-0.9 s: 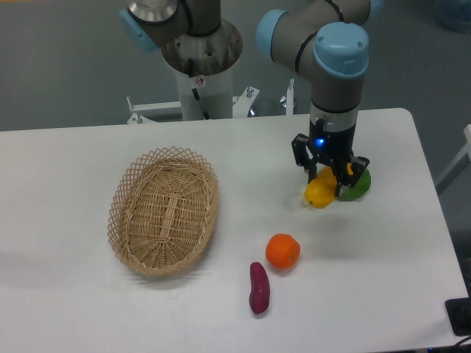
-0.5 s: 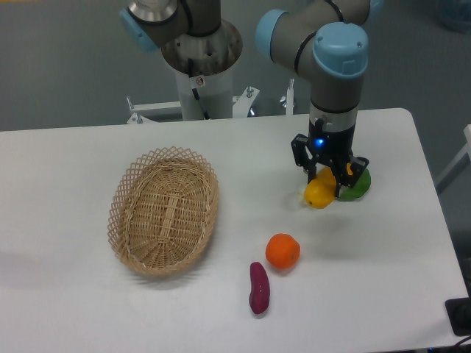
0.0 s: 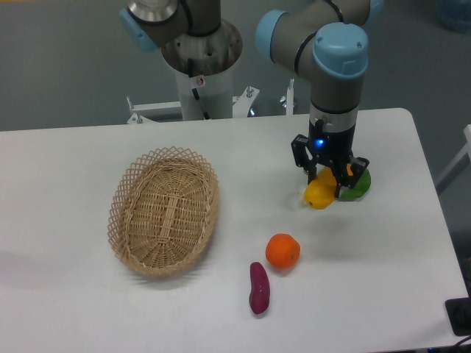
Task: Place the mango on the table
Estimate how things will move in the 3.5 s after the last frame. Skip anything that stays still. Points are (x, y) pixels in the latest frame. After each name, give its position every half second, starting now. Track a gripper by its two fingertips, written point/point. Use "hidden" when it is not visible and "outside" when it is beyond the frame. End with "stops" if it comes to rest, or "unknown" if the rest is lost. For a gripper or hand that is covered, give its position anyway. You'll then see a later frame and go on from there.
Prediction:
yellow mango: (327, 185) (329, 190) (338, 214) (341, 237) (329, 242) (327, 247) stops
robot gripper: (312, 181)/(340, 192) (314, 185)/(342, 196) (323, 210)/(350, 221) (325, 233)/(353, 245) (314, 239)/(340, 251) (311, 240)/(341, 253) (316, 236)/(357, 252) (331, 212)/(373, 231)

